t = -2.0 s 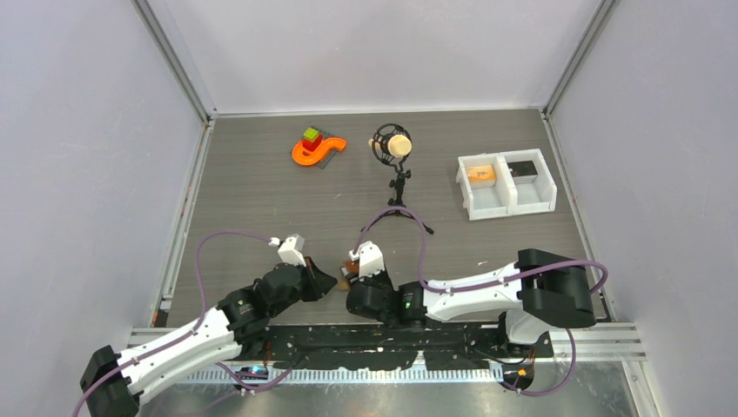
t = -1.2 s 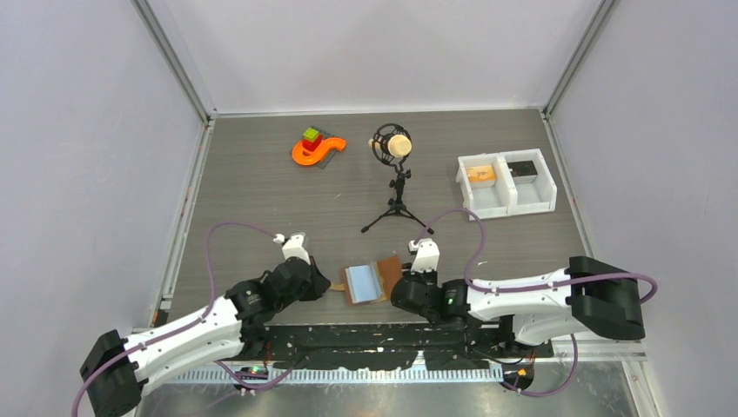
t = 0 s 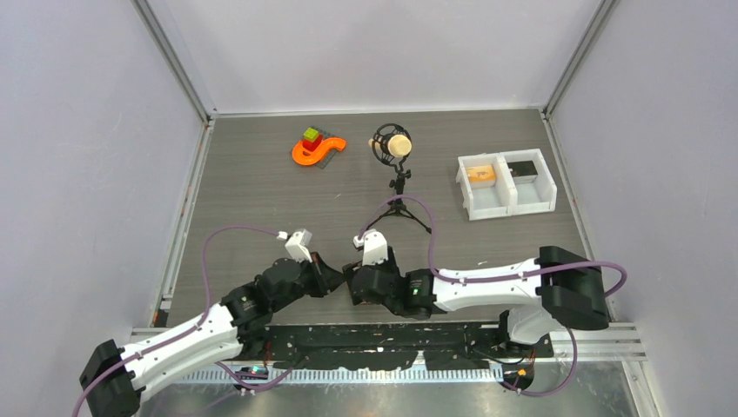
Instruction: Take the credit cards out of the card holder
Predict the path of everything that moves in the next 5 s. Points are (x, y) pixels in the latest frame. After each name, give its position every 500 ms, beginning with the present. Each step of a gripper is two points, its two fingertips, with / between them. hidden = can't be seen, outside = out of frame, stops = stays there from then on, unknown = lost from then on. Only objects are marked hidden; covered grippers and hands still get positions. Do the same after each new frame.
brown card holder: hidden (369, 281) (375, 280) (385, 279) (384, 279) (388, 280) (390, 281) (394, 281) (392, 281) stops
robot's left gripper: (344, 275)/(345, 275) (340, 277)/(341, 277) (336, 278)/(337, 278) (346, 269)/(355, 269) (362, 270)/(368, 270) (365, 279)/(366, 279) (367, 283)/(368, 283) (371, 284)/(371, 284) stops
robot's right gripper: (351, 284)/(376, 272) (370, 281)/(383, 276) (396, 279)/(398, 278) (404, 282)/(406, 282) (404, 280)/(405, 280) (407, 283)/(409, 283) (411, 285)/(414, 285) (411, 285)/(426, 286) (412, 276)/(423, 275) (383, 285)/(393, 282) (371, 294)/(387, 288)

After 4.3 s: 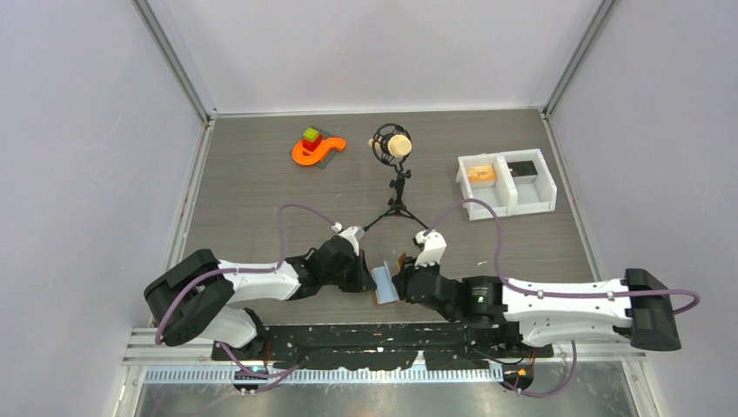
robot's right gripper: (393, 279)/(402, 277) (372, 293)/(386, 287) (368, 294)/(391, 284) (377, 293)/(398, 283) (378, 293)/(400, 283) (383, 292)/(402, 284) (392, 285)/(412, 279) (411, 279)/(428, 275) (410, 282)/(424, 279) (403, 284)/(417, 282) (400, 281)/(417, 277)

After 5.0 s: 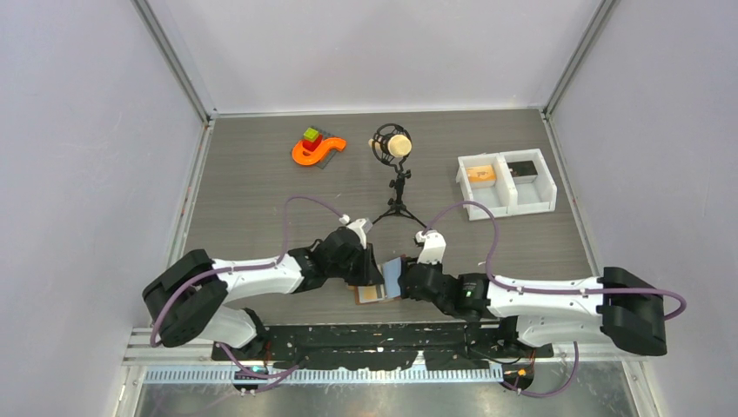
orange credit card: (370, 285) (369, 285) (369, 285) (370, 285) (370, 285) (370, 285) (371, 284) (373, 283) (381, 282) (389, 280) (393, 279)
robot's left gripper: (381, 280)/(384, 280) (393, 269)/(396, 269) (388, 264)/(390, 264) (365, 272)/(366, 272) (367, 277)/(368, 277) (364, 280)/(365, 280) (362, 281)/(363, 281) (364, 280)/(365, 280) (366, 279)/(367, 279) (361, 281)/(365, 282) (374, 275)/(379, 279)
robot's right gripper: (399, 280)/(417, 277) (397, 274)/(410, 271) (376, 284)/(386, 280) (380, 280)/(387, 278) (385, 280)/(389, 279) (383, 282)/(386, 281) (382, 283)/(384, 282) (385, 283)/(385, 283) (392, 282)/(393, 282) (403, 279)/(403, 279) (404, 274)/(405, 274)

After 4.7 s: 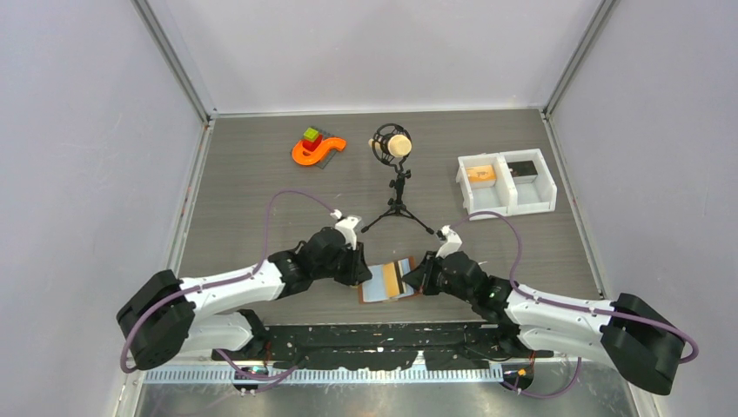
orange credit card: (393, 279) (394, 278) (394, 278) (394, 278) hidden hidden (388, 264) (386, 269) (383, 269) (383, 271) (387, 266)
robot's left gripper: (367, 274)/(371, 275) (384, 279)/(392, 288) (379, 271)/(393, 282) (388, 277)/(400, 292) (393, 276)/(406, 290) (391, 280)/(392, 280) (378, 272)/(378, 272) (374, 277)/(375, 277) stops
robot's right gripper: (404, 277)/(405, 277) (403, 271)/(404, 271) (404, 272)/(405, 272) (401, 269)/(402, 269) (401, 269)/(401, 269) (401, 267)/(402, 268) (408, 254)/(414, 252) (402, 267)/(411, 259) (402, 268)/(409, 258) (397, 269)/(403, 259) (401, 263)/(401, 263)

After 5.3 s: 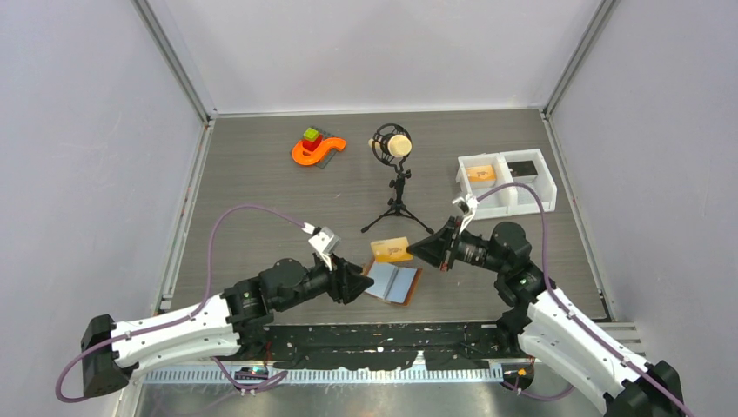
orange credit card: (391, 250) (441, 208) (493, 171) (489, 163) (482, 168) stops
robot's left gripper: (363, 269)/(373, 279) (354, 266)/(368, 279) (331, 247)/(358, 274) (317, 240)/(347, 265) (314, 240)/(344, 264) (313, 238)/(343, 262) (310, 238)/(342, 257) (330, 263)/(354, 273) (328, 271)/(352, 279) (328, 271)/(352, 278) (317, 269)/(341, 273)
robot's right gripper: (408, 248)/(408, 247) (455, 206)/(455, 206) (503, 168)/(504, 168) (498, 157)/(499, 157) (490, 162)/(490, 162) (488, 157)/(492, 158) (498, 148)/(504, 150) (465, 193)/(475, 197) (424, 260)/(444, 266) (402, 276)/(419, 280) (398, 277)/(400, 277)

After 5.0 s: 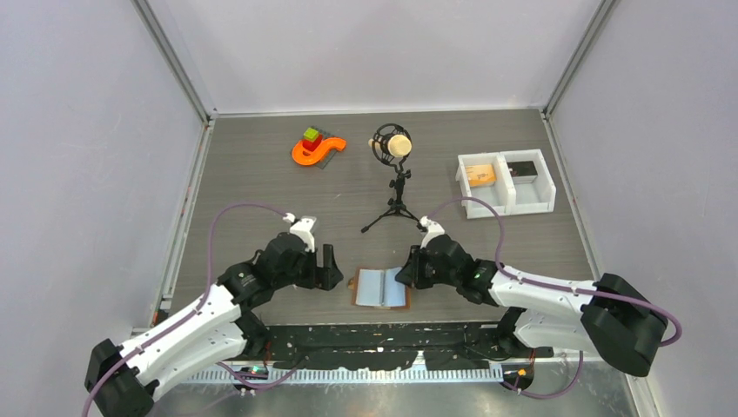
brown card holder: (381, 288) (377, 291) (387, 288) (396, 288) stops
robot's left gripper: (318, 271)/(342, 275) (331, 282)/(354, 284) (351, 287)/(359, 287) (361, 284)/(362, 284) stops
robot's right gripper: (397, 278)/(399, 278) (391, 279)/(392, 279) (397, 275)/(406, 272) (399, 261)/(417, 258) (377, 286)/(399, 281) (377, 292)/(396, 287) (396, 284)/(416, 280) (399, 272)/(418, 268) (379, 287)/(403, 279) (375, 289)/(398, 282) (404, 282)/(425, 277)

